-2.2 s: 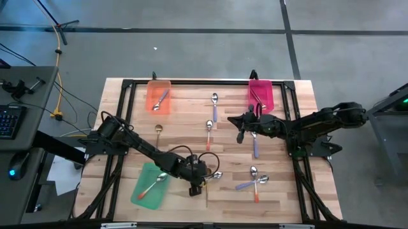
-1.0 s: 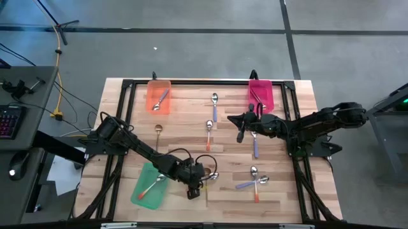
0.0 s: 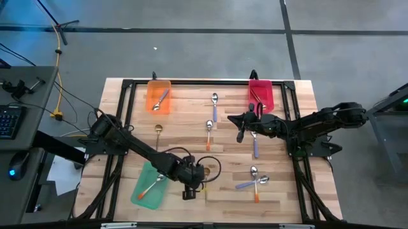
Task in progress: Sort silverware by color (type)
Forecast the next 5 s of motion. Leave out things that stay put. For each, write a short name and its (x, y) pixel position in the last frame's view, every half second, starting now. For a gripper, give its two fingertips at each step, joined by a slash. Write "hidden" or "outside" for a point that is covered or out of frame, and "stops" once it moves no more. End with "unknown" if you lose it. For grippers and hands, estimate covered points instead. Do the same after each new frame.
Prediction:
orange-handled spoon: (193, 177) (177, 179) (161, 182) (148, 184) stops
robot's left gripper: (198, 180)/(198, 181) (171, 183)/(171, 183) (152, 186)/(152, 186) (147, 184)/(147, 185) (150, 184)/(151, 187) (185, 175)/(185, 175) (197, 148)/(197, 148) (193, 140)/(193, 140) (193, 139)/(193, 139) (194, 137)/(194, 137) (196, 137)/(196, 141)
robot's right gripper: (227, 117)/(227, 117) (227, 118)/(227, 118) (227, 117)/(227, 117) (228, 115)/(228, 115) (226, 114)/(226, 114) (225, 130)/(225, 130) (242, 157)/(242, 154) (250, 185)/(249, 179) (248, 186)/(248, 181) (241, 182)/(241, 181) (211, 148)/(211, 148)

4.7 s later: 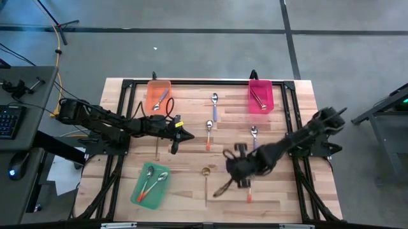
purple-handled spoon: hidden hidden (208, 137) hidden hidden hidden (162, 100) stops
orange-handled spoon: (209, 135) (209, 135) (209, 135) (209, 135) (209, 135) (209, 135) (209, 135) (209, 135) (209, 135) hidden (200, 145)
robot's left gripper: (194, 137)/(194, 137) (196, 137)/(196, 143) (209, 137)/(208, 144) (208, 138)/(208, 139) (171, 104)/(171, 104) (159, 96)/(159, 97) (159, 90)/(163, 93) (171, 101)/(173, 103) (176, 116)/(178, 119) (177, 120)/(178, 123) (178, 125)/(179, 128)
robot's right gripper: (232, 168)/(232, 167) (207, 141)/(207, 141) (205, 139)/(205, 139) (205, 135)/(205, 133) (212, 125)/(213, 122) (213, 125)/(213, 124) (217, 124)/(217, 124) (228, 131)/(231, 127) (212, 135)/(215, 132) (206, 130)/(210, 128) (200, 134)/(201, 133)

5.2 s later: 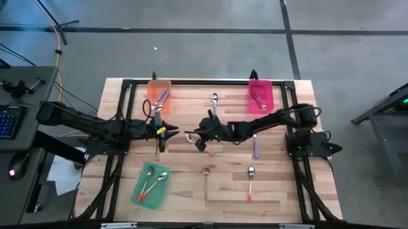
orange-handled spoon: (200, 145) (197, 148) (196, 149) (196, 149) (196, 146) (195, 146) (193, 146) (191, 146) (189, 146) stops
robot's left gripper: (179, 128)/(179, 132) (179, 132)/(180, 135) (179, 130)/(180, 134) (177, 132)/(178, 135) (173, 140)/(175, 142) (178, 141)/(181, 143) stops
robot's right gripper: (194, 131)/(194, 131) (199, 141)/(200, 139) (195, 150)/(196, 145) (193, 148)/(194, 146) (193, 146)/(193, 146) (190, 146)/(190, 146) (188, 143)/(188, 143) stops

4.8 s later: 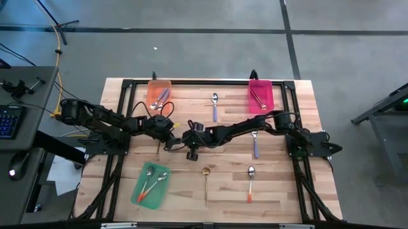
orange-handled spoon: (187, 146) (179, 147) (164, 158) (152, 174) (147, 179) (151, 187) (148, 186) stops
purple-handled spoon: (255, 142) (255, 142) (255, 142) (255, 142) (255, 142) (255, 142) (255, 142) (255, 142) (255, 142) (255, 142) (240, 145)
robot's left gripper: (180, 142)/(181, 142) (181, 141)/(181, 141) (166, 149)/(166, 149) (141, 165)/(141, 166) (146, 172)/(146, 172) (148, 170)/(146, 173) (165, 174)/(165, 175) (183, 167)/(183, 167) (189, 150)/(189, 150) (191, 151)/(191, 151) (191, 145)/(191, 145)
robot's right gripper: (185, 142)/(185, 142) (186, 141)/(187, 139) (198, 132)/(198, 132) (198, 132)/(198, 132) (193, 141)/(193, 141) (194, 139)/(194, 139) (203, 135)/(203, 135) (221, 137)/(221, 137) (250, 138)/(254, 135) (253, 140)/(256, 138) (242, 136)/(242, 136)

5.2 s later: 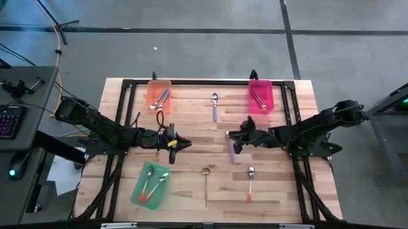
purple-handled spoon: (230, 146) (222, 147) (221, 148) (220, 144) (209, 138) (196, 132) (194, 132) (193, 132) (172, 110) (162, 99) (161, 99)
robot's left gripper: (192, 142)/(192, 144) (191, 140)/(192, 145) (191, 140)/(192, 145) (191, 139)/(192, 144) (190, 142)/(190, 146) (185, 137)/(185, 141) (197, 133)/(197, 142) (200, 135)/(200, 136) (185, 117)/(186, 118) (162, 95)/(163, 96) (162, 97)/(164, 98)
robot's right gripper: (229, 133)/(229, 133) (227, 138)/(229, 136) (217, 145)/(222, 141) (215, 140)/(215, 140) (200, 137)/(200, 137) (194, 129)/(194, 129) (191, 130)/(191, 130) (191, 130)/(191, 130) (204, 122)/(206, 118) (215, 124)/(215, 124) (221, 125)/(221, 125)

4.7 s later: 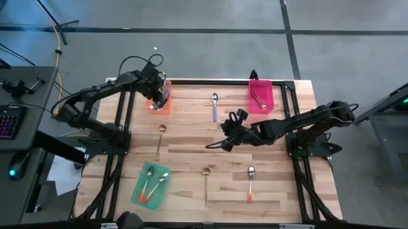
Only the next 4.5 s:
gold spoon: (160, 139) (160, 139) (160, 139) (160, 139) hidden (160, 139) (169, 138) (181, 137) (188, 133) (189, 132)
robot's left gripper: (161, 98)/(162, 98) (162, 95)/(164, 97) (160, 94)/(162, 96) (159, 124)/(161, 126) (158, 140)/(162, 144) (158, 135)/(162, 139) (163, 136)/(163, 137) (186, 135)/(186, 135) (191, 131)/(191, 131) (191, 129)/(191, 130)
robot's right gripper: (221, 125)/(221, 125) (218, 129)/(218, 129) (217, 135)/(217, 135) (218, 137)/(218, 137) (218, 139)/(218, 139) (217, 138)/(217, 138) (218, 139)/(218, 138) (209, 141)/(209, 141) (188, 140)/(190, 132) (186, 134)/(186, 133)

